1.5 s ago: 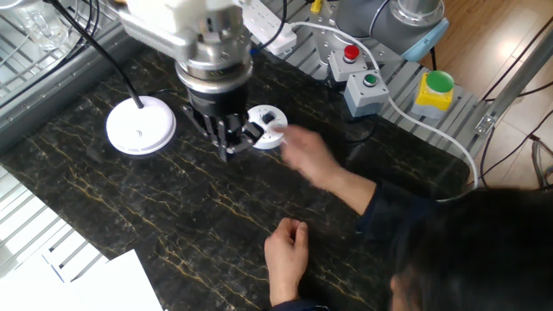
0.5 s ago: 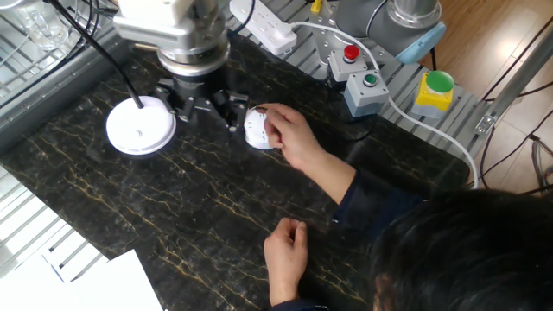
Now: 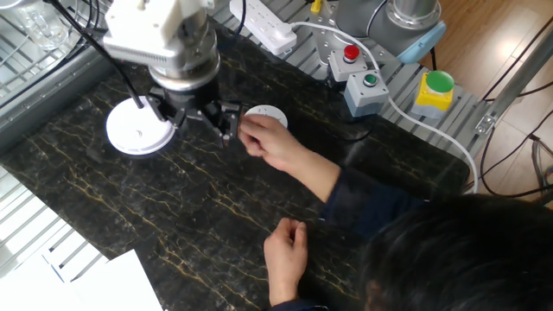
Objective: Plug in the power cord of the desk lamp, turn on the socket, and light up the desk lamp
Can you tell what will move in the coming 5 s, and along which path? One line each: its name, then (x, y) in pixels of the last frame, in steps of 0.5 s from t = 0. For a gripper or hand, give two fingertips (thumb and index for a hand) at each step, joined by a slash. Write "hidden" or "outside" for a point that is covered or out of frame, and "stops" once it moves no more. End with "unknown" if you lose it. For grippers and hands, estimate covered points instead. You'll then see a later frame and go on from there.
hand on the right: (240, 126)/(241, 118) (231, 131)/(230, 117) (222, 135)/(219, 115) (213, 140)/(207, 113) (211, 141)/(204, 114) (211, 145)/(203, 117) (211, 146)/(204, 118) (213, 151)/(206, 123) (214, 154)/(208, 124) (219, 151)/(211, 120) (220, 155)/(212, 125)
gripper: (224, 143)/(189, 135) (223, 155)/(189, 146) (215, 159)/(192, 154) (213, 159)/(190, 154) (208, 161)/(186, 158) (206, 163)/(186, 162) (203, 165)/(183, 166) (198, 166)/(179, 168) (202, 163)/(182, 166) (201, 163)/(188, 165) (197, 167)/(196, 167)

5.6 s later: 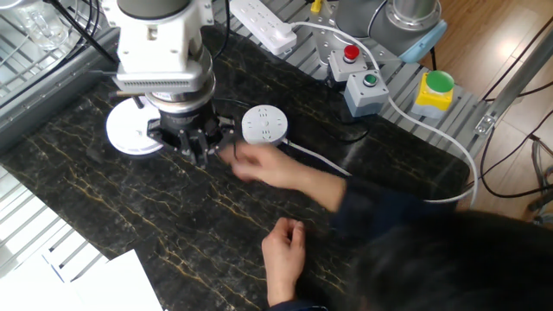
round white power socket: (264, 126) (264, 126) (263, 128) (207, 173) (204, 179) (194, 194) (200, 206) (194, 202) (192, 201) (188, 205) (189, 200)
black lamp power plug: (202, 158) (204, 131) (196, 130) (192, 135) (190, 137) (189, 137) (189, 133) (189, 133) (187, 137) (183, 146) (184, 168)
hand on the left: (299, 222)/(289, 220) (299, 222)/(289, 220) (299, 222)/(288, 220) (298, 222)/(288, 220) (286, 222)/(274, 222) (262, 221)/(249, 224) (266, 218)/(254, 222) (266, 218)/(254, 222) (262, 219)/(250, 223) (250, 225)/(238, 227) (243, 230)/(231, 226)
hand on the right: (232, 164)/(220, 150) (309, 153)/(303, 135) (279, 147)/(280, 120) (275, 193)/(259, 176) (300, 222)/(291, 209) (280, 224)/(271, 211) (290, 183)/(282, 172) (272, 190)/(266, 182) (279, 216)/(269, 203) (275, 242)/(259, 227) (281, 255)/(269, 237)
gripper: (204, 157)/(204, 157) (205, 132)/(205, 132) (197, 128)/(197, 128) (195, 131)/(194, 131) (190, 134)/(189, 134) (192, 133)/(191, 133) (190, 129)/(189, 128) (190, 128)/(189, 128) (188, 131)/(188, 131) (183, 142)/(182, 141) (188, 172)/(187, 171)

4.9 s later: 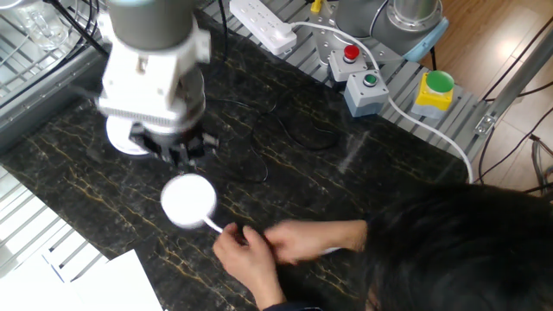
round white power socket: (188, 200) (192, 200) (196, 187) (195, 194) stops
black lamp power plug: (183, 165) (189, 180) (193, 186) (201, 186) (194, 184) (197, 183) (208, 172) (209, 171) (198, 184) (193, 191) (200, 187)
hand on the left: (246, 227)/(234, 225) (231, 242)/(218, 231) (221, 244)/(206, 235) (218, 256)/(200, 246) (217, 258)/(199, 249) (217, 257)/(200, 250) (218, 257)/(201, 249) stops
hand on the right: (275, 252)/(264, 233) (307, 264)/(291, 254) (296, 276)/(280, 272) (290, 284)/(273, 281) (290, 285)/(272, 282) (290, 285)/(272, 282) (290, 285)/(273, 282) (291, 285)/(273, 282) (291, 267)/(276, 262) (292, 172)/(284, 160) (286, 174)/(278, 164)
gripper: (185, 165)/(184, 165) (188, 179)/(187, 179) (194, 183)/(193, 183) (203, 183)/(202, 183) (197, 182)/(197, 182) (193, 185)/(193, 185) (214, 167)/(213, 166) (213, 171)/(212, 171) (197, 185)/(197, 185) (193, 190)/(192, 190) (201, 185)/(201, 185)

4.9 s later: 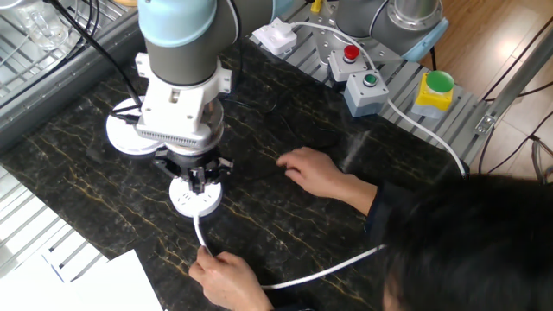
black lamp power plug: (198, 187) (208, 186) (210, 186) (213, 185) (213, 186) (213, 188) (212, 189) stops
hand on the left: (218, 254)/(203, 246) (219, 253)/(205, 246) (226, 251)/(213, 245) (229, 250)/(214, 245) (230, 250)/(215, 245) (230, 250)/(216, 245) (231, 249)/(217, 244) (232, 249)/(218, 244) (233, 248)/(218, 243) (236, 247)/(222, 242) (240, 244)/(225, 239)
hand on the right: (286, 173)/(277, 162) (285, 177)/(278, 169) (283, 181)/(279, 173) stops
gripper: (201, 185)/(200, 185) (211, 185)/(210, 185) (212, 184)/(211, 184) (217, 185)/(216, 185) (214, 191)/(213, 191) (215, 189)/(214, 188) (214, 189)/(213, 189) (214, 191)/(213, 191) stops

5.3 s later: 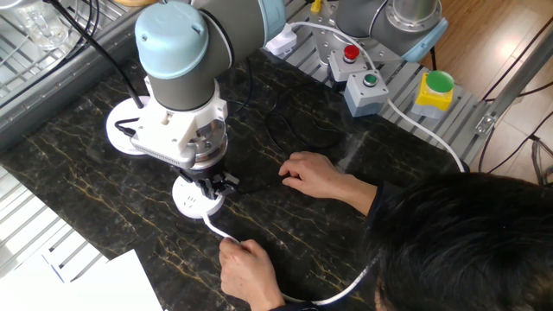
round white power socket: (198, 194) (198, 194) (195, 194) (186, 197) stops
black lamp power plug: (211, 193) (211, 193) (208, 194) (200, 196) stops
gripper: (211, 195)/(210, 195) (208, 197)/(207, 197) (200, 193)/(199, 192) (199, 200)/(199, 200) (219, 201)/(180, 189) (220, 198)/(180, 190) (192, 176)/(191, 176) (166, 172)/(165, 171) (162, 195)/(161, 195) (174, 192)/(173, 192) (181, 192)/(181, 192)

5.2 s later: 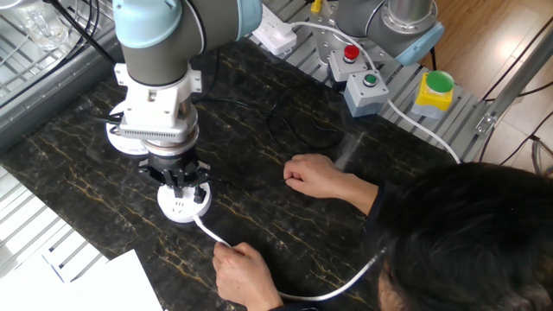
gripper: (182, 193)/(181, 193) (184, 195)/(183, 195) (185, 197)/(185, 197) (187, 194)/(187, 194) (188, 189)/(188, 189) (191, 194)/(191, 194) (188, 193)/(188, 193) (187, 188)/(186, 188) (186, 180)/(185, 180) (187, 187)/(186, 187) (186, 192)/(185, 192)

